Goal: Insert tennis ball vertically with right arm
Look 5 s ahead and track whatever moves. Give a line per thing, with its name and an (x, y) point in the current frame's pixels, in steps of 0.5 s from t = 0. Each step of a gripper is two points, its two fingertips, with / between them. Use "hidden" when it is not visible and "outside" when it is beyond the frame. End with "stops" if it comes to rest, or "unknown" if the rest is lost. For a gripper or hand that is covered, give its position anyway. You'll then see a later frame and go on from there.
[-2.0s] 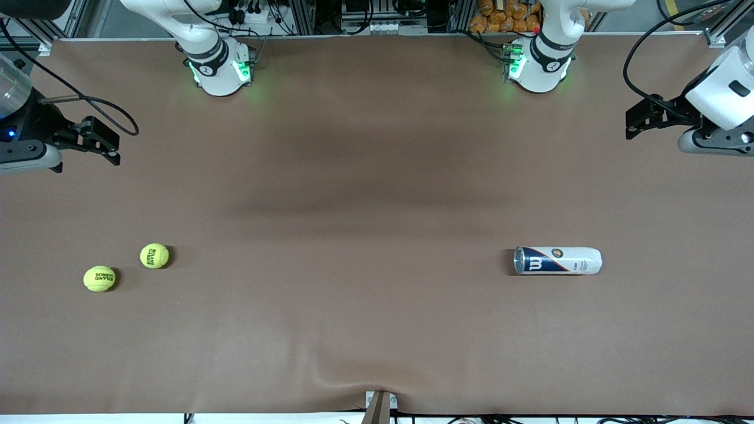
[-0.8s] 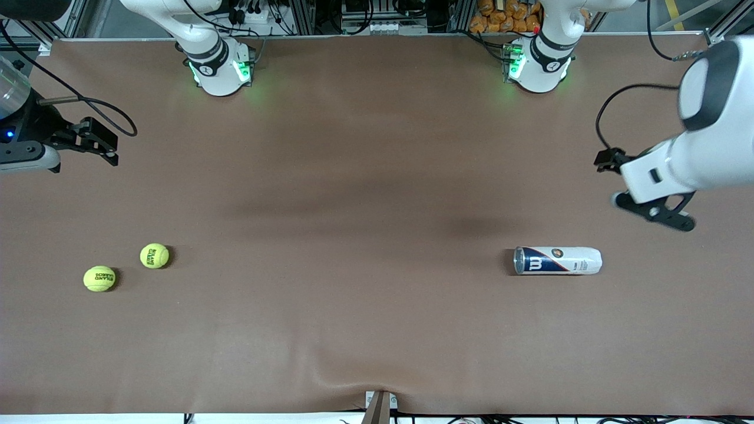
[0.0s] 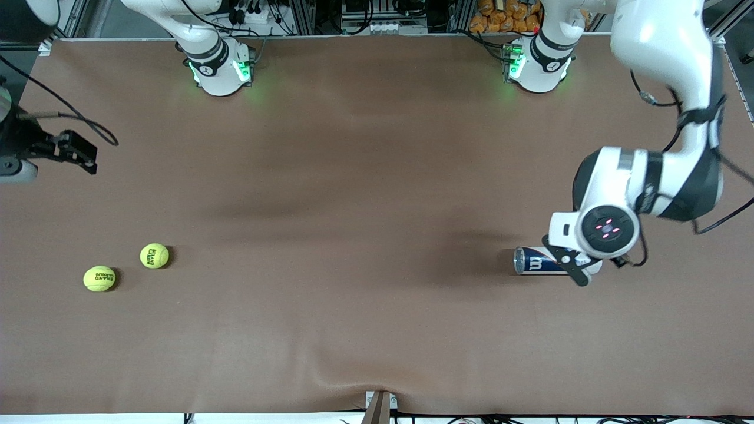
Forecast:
white and blue tennis ball can: (557, 260) (557, 260) (557, 260) (557, 260) (556, 261) (544, 266) (498, 268) (427, 271) (343, 256) (321, 237) (312, 228)
yellow tennis ball: (154, 256) (154, 256) (154, 256) (154, 256) (154, 256) (154, 256) (153, 254) (134, 230) (93, 195) (82, 176) (79, 169)
robot's left gripper: (584, 223)/(612, 253) (572, 238)/(592, 269) (559, 246)/(576, 276) (552, 249)/(566, 278) (553, 253)/(564, 276) (544, 263)/(551, 279) (496, 260)/(503, 278) (429, 263)/(439, 281) (339, 254)/(350, 269) (308, 238)/(320, 250) (306, 229)/(317, 241)
robot's right gripper: (39, 173)/(93, 170) (61, 212)/(106, 210) (96, 233)/(135, 231) (114, 250)/(148, 248) (133, 257)/(164, 256) (140, 257)/(167, 255) (142, 257)/(165, 255) (125, 233)/(150, 231) (81, 195)/(110, 194) (59, 167)/(92, 166) (66, 169)/(99, 169)

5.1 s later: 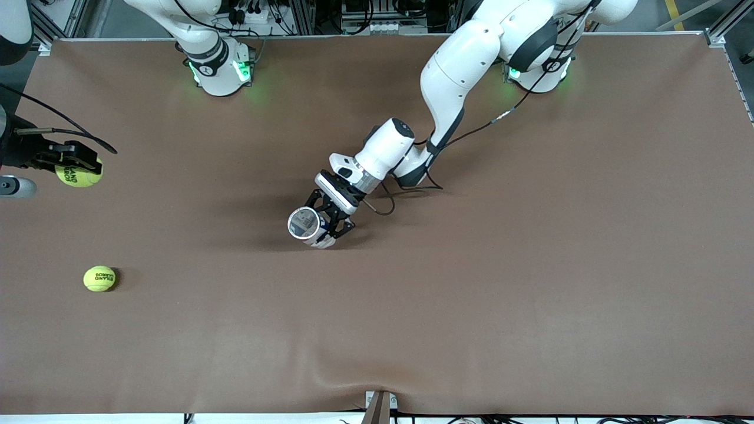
yellow tennis ball: (79, 170) (88, 170) (152, 184) (232, 209) (283, 211) (301, 215) (304, 219) (306, 222) stops
robot's right gripper: (66, 169)/(99, 169) (70, 169)/(103, 169) (140, 181)/(170, 184) (218, 206)/(246, 211) (274, 202)/(300, 207) (287, 208)/(313, 212) (288, 214)/(314, 218) (282, 213)/(318, 219) (250, 221)/(287, 227) (150, 231)/(190, 229) (69, 239)/(109, 234)

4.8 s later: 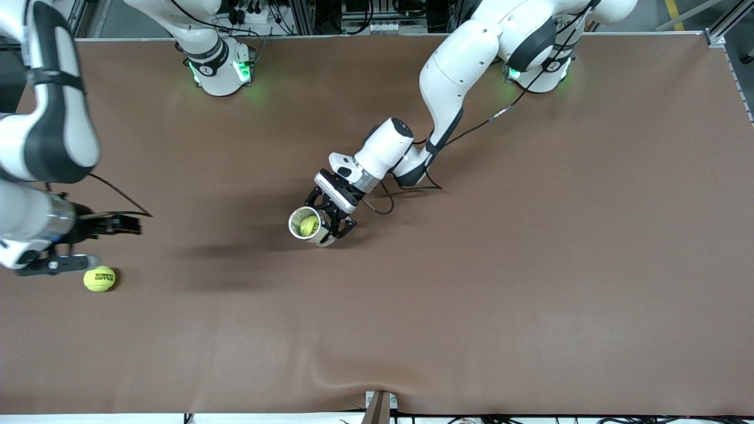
yellow tennis ball: (100, 278) (100, 278) (100, 278) (100, 278) (100, 278) (100, 278) (100, 279) (105, 276) (135, 253) (166, 231) (228, 217)
robot's right gripper: (99, 234)/(139, 230) (60, 248)/(98, 243) (67, 257)/(103, 254) (70, 263)/(105, 261) (83, 272)/(117, 269) (82, 277)/(116, 273) (84, 281)/(116, 277) (89, 282)/(113, 278) (93, 259)/(118, 256) (157, 229)/(182, 231) (245, 201)/(269, 209)

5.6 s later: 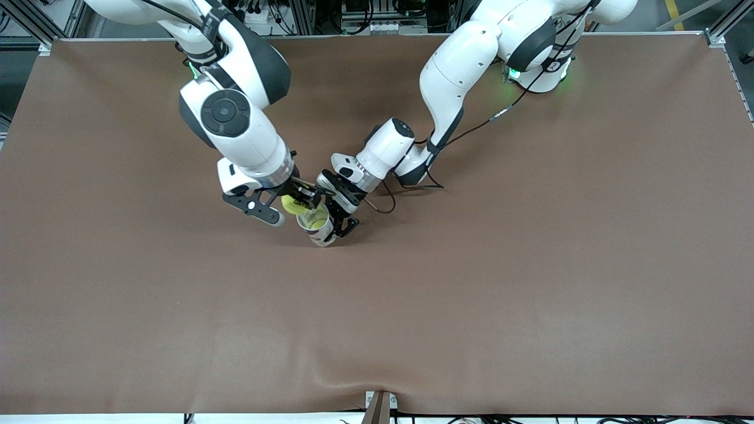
yellow tennis ball: (297, 201) (303, 207) (308, 213) (311, 216) (312, 218) (315, 219) (316, 219) (316, 219) (322, 216) stops
robot's left gripper: (307, 223)/(324, 241) (307, 222)/(324, 240) (307, 222)/(324, 240) (307, 222)/(324, 240) (307, 221)/(325, 240) (307, 222)/(325, 240) (306, 219)/(328, 241) (309, 220)/(330, 242) (321, 213)/(342, 235) (331, 208)/(352, 230) (340, 205)/(361, 226)
robot's right gripper: (288, 194)/(311, 205) (302, 200)/(324, 211) (298, 203)/(323, 216) (293, 205)/(324, 221) (279, 202)/(311, 218) (259, 208)/(293, 222) (163, 214)/(203, 221) (57, 198)/(105, 200) (54, 181)/(105, 181) (58, 181)/(109, 181) (67, 179)/(120, 180)

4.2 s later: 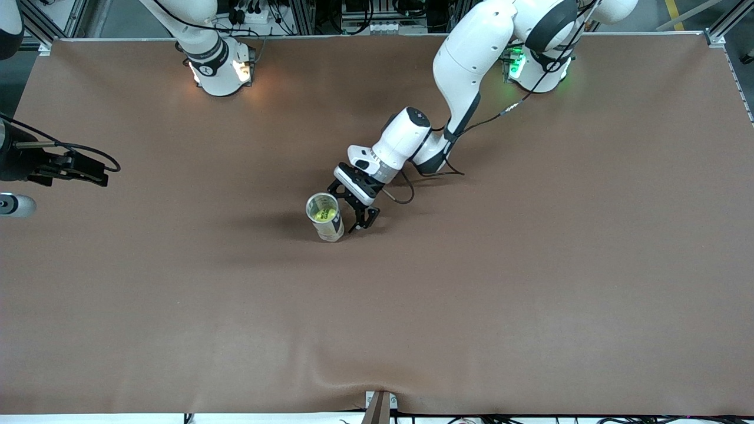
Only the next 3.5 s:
robot's left gripper: (327, 210)/(349, 232) (333, 208)/(355, 229) (345, 201)/(367, 222) (378, 205)/(403, 229) (446, 230)/(476, 254) (558, 252)/(596, 269) (598, 217)/(642, 222) (623, 175)/(672, 177)
robot's right gripper: (55, 181)/(106, 181) (65, 182)/(116, 181) (67, 176)/(121, 179) (64, 177)/(117, 180) (79, 170)/(128, 172) (65, 180)/(119, 175) (55, 172)/(110, 167) (59, 160)/(113, 156)

